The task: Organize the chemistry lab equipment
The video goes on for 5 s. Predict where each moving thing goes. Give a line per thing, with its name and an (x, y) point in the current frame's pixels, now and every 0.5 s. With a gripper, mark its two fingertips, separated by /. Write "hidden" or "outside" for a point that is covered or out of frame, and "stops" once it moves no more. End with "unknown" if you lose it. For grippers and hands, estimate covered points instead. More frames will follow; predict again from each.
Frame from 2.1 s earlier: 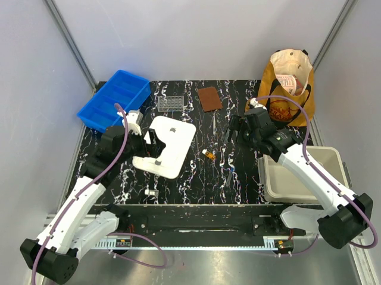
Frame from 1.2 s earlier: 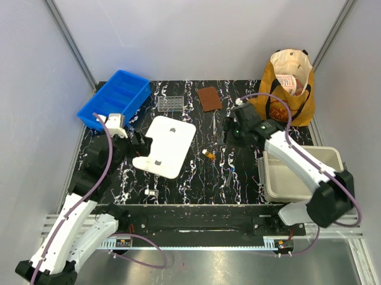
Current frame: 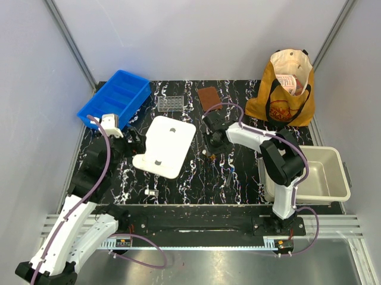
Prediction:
amber vial with white cap: (208, 154) (204, 146) (195, 143) (187, 146) (184, 148) (174, 138) (149, 123) (101, 116) (101, 118) (102, 121) (102, 123)
robot's left gripper: (124, 138)/(145, 136) (133, 143)/(151, 141) (165, 141)/(175, 140) (178, 142)/(184, 141) (182, 145)/(186, 143) (183, 144)/(185, 143) (140, 111)/(143, 109) (97, 117)/(99, 114) (97, 116)/(99, 114) (97, 119)/(103, 113) (92, 118)/(102, 107)
robot's right gripper: (209, 157)/(216, 155) (211, 158)/(214, 157) (192, 143)/(194, 142) (185, 149)/(187, 148) (183, 151)/(185, 150) (181, 152)/(185, 151) (191, 153)/(201, 147) (198, 157)/(211, 150) (199, 156)/(213, 148) (200, 150)/(216, 144) (205, 152)/(222, 149)

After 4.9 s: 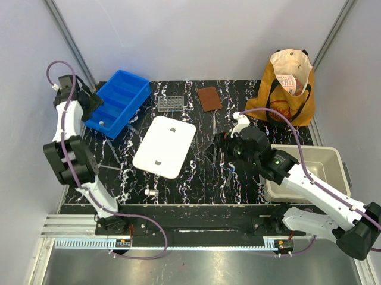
clear vial with white cap: (152, 192) (152, 192) (152, 192) (152, 192) (153, 192) (153, 192) (153, 192) (142, 166) (126, 141) (116, 133) (106, 125)
robot's left gripper: (92, 116)/(102, 105) (113, 152)/(126, 140) (133, 175)/(138, 161) (143, 188)/(147, 175) (148, 194)/(152, 182) (150, 195)/(153, 185) (152, 195)/(153, 191) (143, 173)/(144, 169) (103, 126)/(105, 122) (99, 127)/(100, 123) (97, 119)/(99, 115)
robot's right gripper: (204, 152)/(221, 149) (207, 158)/(224, 155) (208, 159)/(225, 157) (207, 161)/(224, 159) (208, 161)/(225, 159) (208, 161)/(225, 159) (208, 161)/(225, 159) (208, 161)/(225, 159) (212, 159)/(230, 157) stops

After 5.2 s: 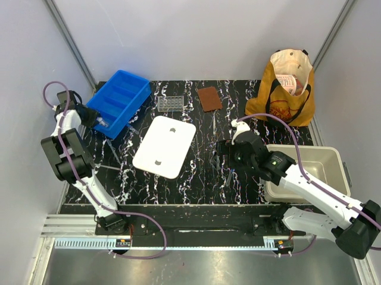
blue-capped test tube: (230, 176) (230, 176) (230, 176) (230, 176) (226, 174) (217, 168) (208, 162) (203, 158) (203, 160) (203, 160) (192, 140)
robot's left gripper: (98, 122)/(100, 117) (98, 121)/(103, 111) (130, 128)/(139, 123) (139, 143)/(149, 140) (140, 142)/(150, 139) (140, 142)/(149, 139) (155, 142)/(163, 141) (188, 141)/(195, 142) (199, 147)/(204, 147) (199, 150)/(202, 151) (200, 151)/(200, 151)
robot's right gripper: (212, 161)/(230, 157) (212, 157)/(230, 156) (219, 159)/(233, 161) (225, 171)/(235, 173) (226, 175)/(234, 177) (225, 176)/(227, 176) (208, 163)/(209, 163) (201, 158)/(202, 157) (202, 160)/(203, 159) stops

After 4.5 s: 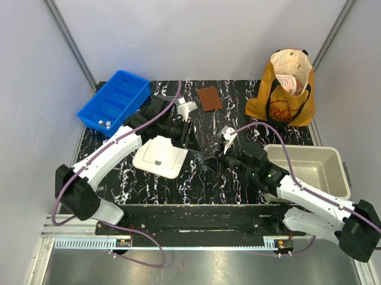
blue-capped test tube: (203, 160) (192, 140) (181, 120) (170, 103) (163, 96) (160, 98) (160, 99) stops
robot's left gripper: (199, 150)/(202, 151) (200, 151)/(200, 151) (197, 138)/(197, 138) (165, 95)/(165, 95) (162, 85)/(162, 85) (157, 88)/(157, 88) (158, 92)/(158, 92) (158, 94)/(158, 94) stops
robot's right gripper: (201, 161)/(202, 159) (201, 162)/(202, 160) (199, 165)/(211, 153) (214, 155)/(229, 144) stops

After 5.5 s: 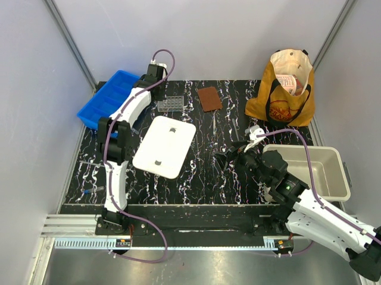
robot's left gripper: (159, 98)/(159, 98) (160, 100)/(160, 100) (158, 99)/(162, 100) (157, 99)/(164, 100) (157, 99)/(162, 100) (155, 99)/(160, 99) (153, 97)/(165, 98) (123, 98)/(144, 93) (127, 122)/(134, 118) (131, 123)/(136, 120) (132, 126)/(136, 123)
robot's right gripper: (214, 152)/(230, 143) (214, 152)/(230, 143) (214, 153)/(230, 143) (213, 153)/(230, 144) (213, 153)/(230, 144) (213, 153)/(229, 144) (212, 154)/(229, 145) (210, 153)/(227, 147) (212, 155)/(228, 150) stops

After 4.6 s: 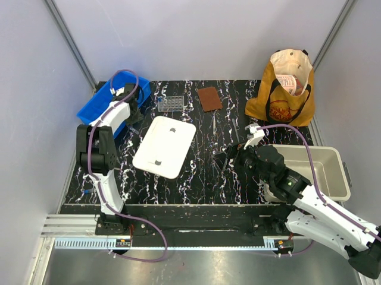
blue-capped test tube: (132, 128) (132, 128) (132, 128) (132, 128) (133, 123) (135, 108) (154, 110) (170, 118) stops
robot's left gripper: (131, 124)/(136, 122) (132, 126)/(136, 124) (131, 131)/(135, 129) (132, 131)/(135, 129) (133, 133)/(136, 132) (133, 123)/(135, 123) (156, 117)/(158, 117) (169, 125)/(170, 125) stops
robot's right gripper: (213, 155)/(229, 150) (213, 155)/(229, 150) (213, 155)/(229, 150) (214, 155)/(230, 149) (215, 155)/(231, 149) (211, 149)/(228, 145) (179, 114)/(193, 110) (167, 109)/(178, 107) (169, 107)/(177, 107) (169, 109)/(174, 110) (170, 110)/(172, 110)

